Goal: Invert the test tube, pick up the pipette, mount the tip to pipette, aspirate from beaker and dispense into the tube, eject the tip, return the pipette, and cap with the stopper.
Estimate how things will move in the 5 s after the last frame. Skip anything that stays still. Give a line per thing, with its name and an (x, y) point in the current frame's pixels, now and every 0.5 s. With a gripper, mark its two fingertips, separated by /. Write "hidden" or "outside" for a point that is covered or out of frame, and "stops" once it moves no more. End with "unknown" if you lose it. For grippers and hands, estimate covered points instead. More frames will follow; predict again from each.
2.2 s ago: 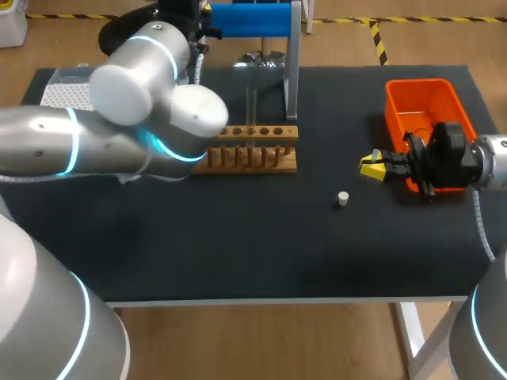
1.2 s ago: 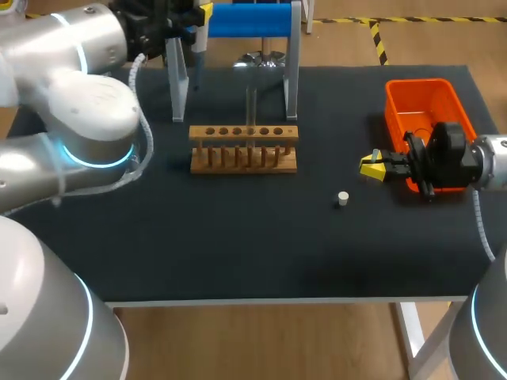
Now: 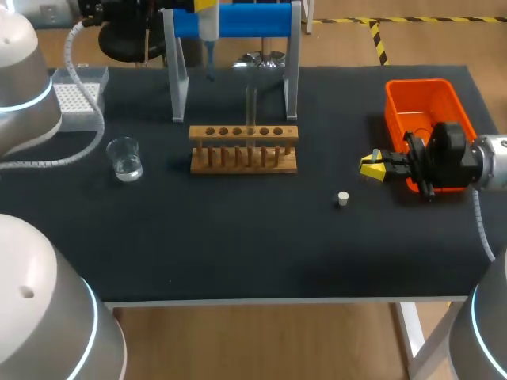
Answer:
white and blue pipette: (208, 11) (234, 19) (236, 21) (238, 23) (240, 30) (241, 39) (242, 41) stops
translucent blue pipette tip: (372, 164) (372, 164) (372, 164) (372, 164) (372, 164) (372, 164) (372, 164) (372, 164) (372, 164) (354, 158) (324, 149)
robot's left gripper: outside outside/(245, 1) outside/(245, 1) outside/(247, 4) (251, 9)/(251, 19) (251, 16)/(251, 27) (251, 21)/(251, 32) stops
robot's right gripper: (359, 168)/(358, 165) (359, 168)/(358, 165) (358, 168)/(358, 165) (359, 168)/(358, 165) (358, 168)/(358, 165) (358, 168)/(358, 165) (358, 168)/(358, 165) (358, 168)/(358, 165) (358, 168)/(358, 165) (346, 165)/(346, 162) (312, 154)/(311, 152)

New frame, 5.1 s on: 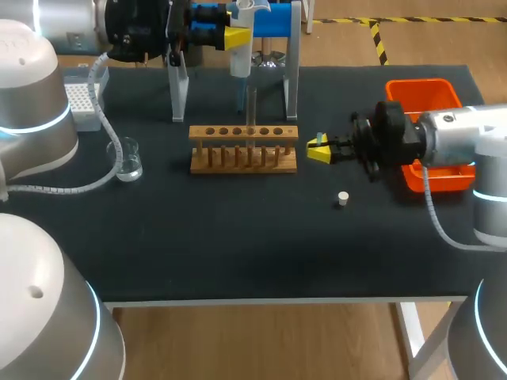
translucent blue pipette tip: (318, 147) (292, 137) (272, 132) (258, 131) (248, 132) (243, 131) (241, 129) (240, 127) stops
robot's right gripper: (306, 152)/(305, 150) (279, 141)/(278, 139) (259, 135)/(259, 133) (245, 138)/(244, 136) (235, 137)/(235, 135) (230, 136)/(230, 134) (229, 133)/(228, 131) (228, 132)/(227, 130) stops

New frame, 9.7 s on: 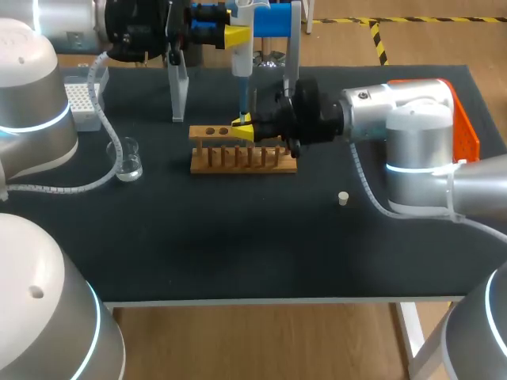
robot's right gripper: (229, 130)/(229, 128) (230, 127)/(229, 125) (232, 130)/(232, 128) (231, 131)/(231, 129) (230, 129)/(229, 127) (226, 127)/(226, 124) (224, 124)/(224, 122) (224, 119)/(224, 117) (224, 121)/(222, 112) (257, 163)/(249, 129) (302, 180)/(294, 145)

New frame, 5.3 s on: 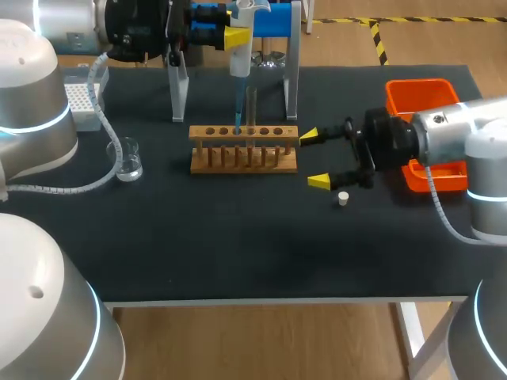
white and blue pipette: (242, 43) (214, 44) (160, 50) (120, 56) (107, 61) stops
translucent blue pipette tip: (238, 120) (212, 119) (165, 123) (131, 126) (119, 129) stops
robot's left gripper: (251, 20)/(251, 31) (223, 21)/(224, 31) (165, 29)/(166, 38) (117, 37)/(119, 47) (110, 43)/(112, 52) stops
robot's right gripper: (305, 180)/(297, 145) (305, 180)/(297, 145) (305, 180)/(297, 145) (305, 180)/(297, 145) (305, 180)/(297, 145) (305, 180)/(297, 145) (305, 180)/(297, 145) (305, 180)/(297, 145) (299, 175)/(293, 139) (260, 174)/(260, 137) (211, 183)/(217, 146)

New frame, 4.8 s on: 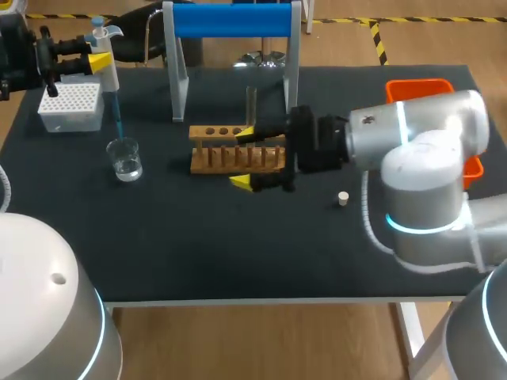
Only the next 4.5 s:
white and blue pipette: (106, 63) (106, 63) (106, 63) (106, 63) (108, 66) (109, 75) (108, 86) (107, 94) (109, 97) (109, 99)
translucent blue pipette tip: (120, 130) (120, 130) (120, 130) (120, 130) (121, 132) (122, 139) (123, 147) (124, 153) (126, 156) (127, 158)
robot's left gripper: (108, 45)/(110, 54) (108, 45)/(110, 54) (108, 45)/(110, 54) (108, 45)/(110, 54) (109, 46)/(111, 55) (111, 57)/(113, 66) (108, 68)/(111, 77) (108, 77)/(110, 84) (110, 80)/(112, 87) (111, 82)/(113, 90)
robot's right gripper: (229, 180)/(233, 143) (190, 187)/(200, 152) (162, 186)/(177, 153) (153, 187)/(169, 155) stops

